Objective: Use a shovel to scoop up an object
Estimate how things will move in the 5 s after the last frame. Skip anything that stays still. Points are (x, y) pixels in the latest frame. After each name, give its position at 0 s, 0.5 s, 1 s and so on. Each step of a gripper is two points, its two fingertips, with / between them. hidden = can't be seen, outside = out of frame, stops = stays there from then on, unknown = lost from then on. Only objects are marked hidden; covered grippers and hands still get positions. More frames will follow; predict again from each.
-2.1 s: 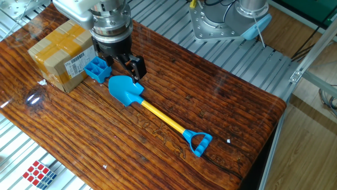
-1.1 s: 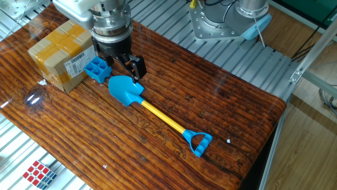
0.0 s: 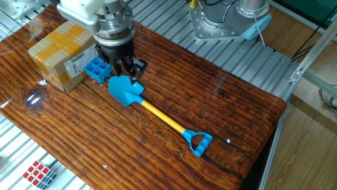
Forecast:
gripper: (133, 80)/(120, 72) (139, 83)/(123, 78) (148, 86)/(129, 86) (155, 90)/(137, 95) (167, 96)/(150, 104) (169, 96)/(155, 105) (168, 96)/(155, 105) (167, 95)/(154, 103) (169, 94)/(157, 103) (170, 97)/(158, 106) (170, 99)/(158, 106)

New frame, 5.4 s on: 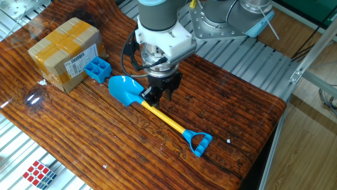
gripper: (169, 98)/(158, 106) (171, 97)/(160, 105) (177, 94)/(162, 104) (174, 93)/(157, 104) (175, 102)/(159, 113) (175, 109)/(160, 120) (174, 111)/(160, 122) (174, 112)/(160, 122) (174, 110)/(160, 121) stops

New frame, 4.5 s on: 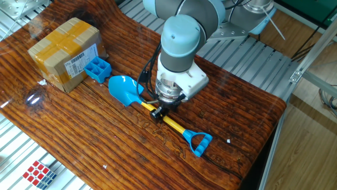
blue and yellow toy shovel: (159, 115) (160, 113) (161, 112) (164, 111) (165, 111) (168, 112) (170, 111) (167, 108) (165, 107) (163, 106) (161, 107)
gripper: (173, 110)/(161, 121) (172, 112)/(162, 120) (171, 115)/(165, 119) (169, 117)/(167, 118) (169, 118)/(168, 119) (171, 118)/(171, 119) (174, 119)/(174, 119) (170, 113)/(169, 113) (171, 113)/(170, 113) (169, 112)/(169, 113) (166, 111)/(166, 111)

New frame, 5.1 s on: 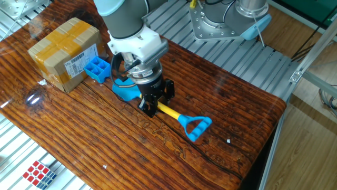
blue and yellow toy shovel: (160, 107) (154, 106) (155, 107) (156, 108) (155, 108) (155, 108) (153, 107) (152, 105) (151, 102) (148, 99) (144, 96)
gripper: (166, 111)/(166, 112) (160, 111)/(160, 112) (162, 112)/(162, 113) (163, 113)/(163, 113) (159, 112)/(159, 112) (158, 113)/(157, 113) (160, 113)/(160, 114) (158, 111)/(158, 111) (157, 108)/(157, 108) (155, 104)/(155, 104) (151, 101)/(151, 101)

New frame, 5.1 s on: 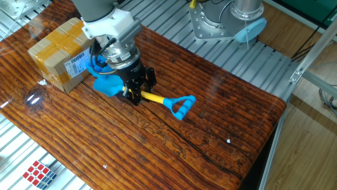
blue and yellow toy shovel: (143, 95) (139, 95) (138, 96) (140, 97) (144, 98) (148, 97) (151, 96) (152, 93) (152, 91) (150, 89) (149, 88)
blue toy building block: (100, 67) (101, 65) (102, 65) (103, 64) (105, 64) (107, 64) (110, 63) (111, 62) stops
gripper: (150, 101)/(150, 101) (147, 101)/(147, 101) (145, 103)/(145, 103) (148, 104)/(148, 105) (152, 105)/(151, 105) (158, 104)/(158, 104) (161, 102)/(160, 102) (163, 100)/(163, 100) (162, 98)/(162, 98) (162, 96)/(161, 96) (159, 95)/(159, 95)

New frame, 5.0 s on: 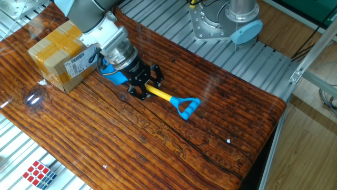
blue and yellow toy shovel: (149, 88) (148, 89) (148, 91) (147, 91) (148, 90) (151, 90) (150, 91) (148, 92) (147, 94) (144, 97) (139, 99)
blue toy building block: (111, 60) (111, 59) hidden hidden (123, 50) (133, 47) (139, 46) (142, 48) (146, 50) (149, 51) (150, 53)
gripper: (159, 95)/(159, 95) (158, 96)/(158, 97) (157, 98)/(157, 98) (157, 98)/(156, 98) (157, 98)/(157, 98) (157, 97)/(157, 97) (155, 97)/(155, 97) (154, 99)/(154, 99) (154, 102)/(153, 102) (151, 106)/(151, 106) (144, 110)/(144, 110)

